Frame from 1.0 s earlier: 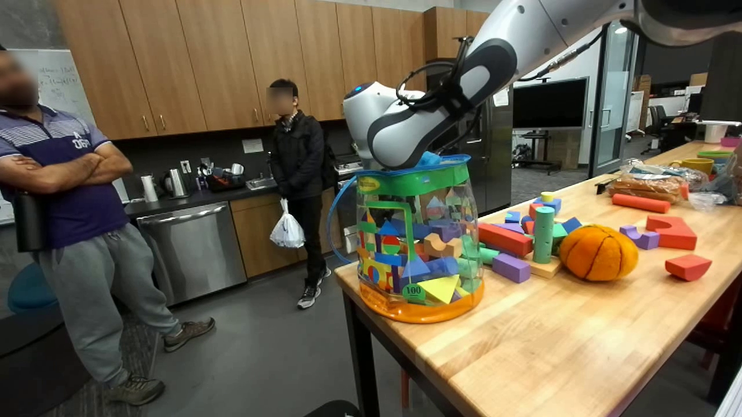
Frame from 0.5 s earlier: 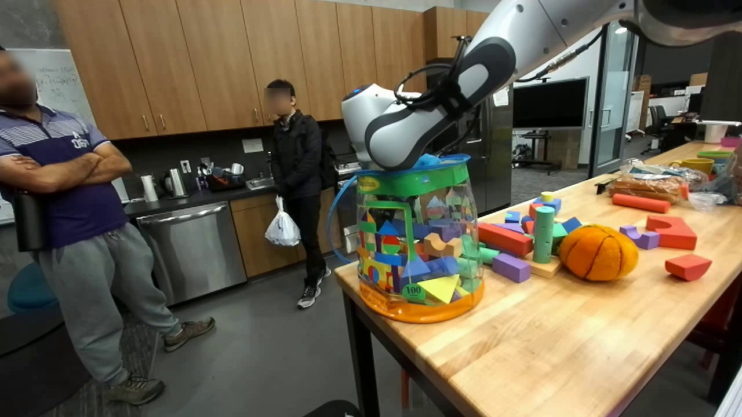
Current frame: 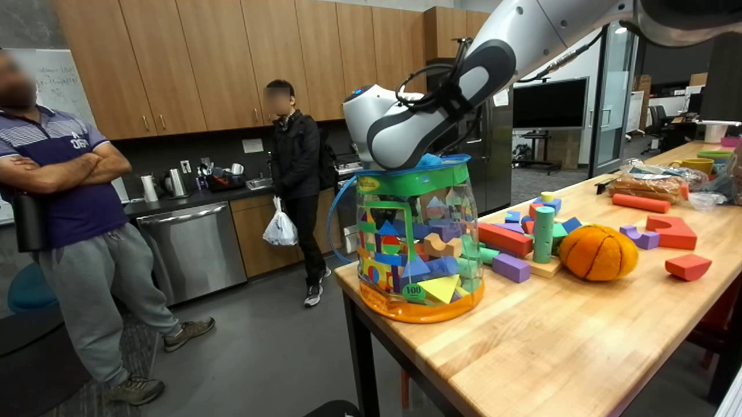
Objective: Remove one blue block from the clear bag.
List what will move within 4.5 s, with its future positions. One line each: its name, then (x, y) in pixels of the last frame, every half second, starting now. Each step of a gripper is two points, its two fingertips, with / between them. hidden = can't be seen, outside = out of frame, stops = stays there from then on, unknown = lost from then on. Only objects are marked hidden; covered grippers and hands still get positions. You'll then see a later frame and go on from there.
blue rectangular block: (412, 231) (412, 231) (413, 230) (415, 222) (418, 207) (420, 164) (431, 135) (447, 115) (488, 134) (524, 156)
gripper: (414, 217)/(394, 237) (416, 214)/(397, 235) (413, 222)/(401, 235) (412, 222)/(401, 233) (408, 198)/(399, 207) (417, 153)/(407, 163) (426, 109)/(413, 119) (440, 91)/(426, 99) (487, 113)/(472, 119) (530, 143)/(514, 148)

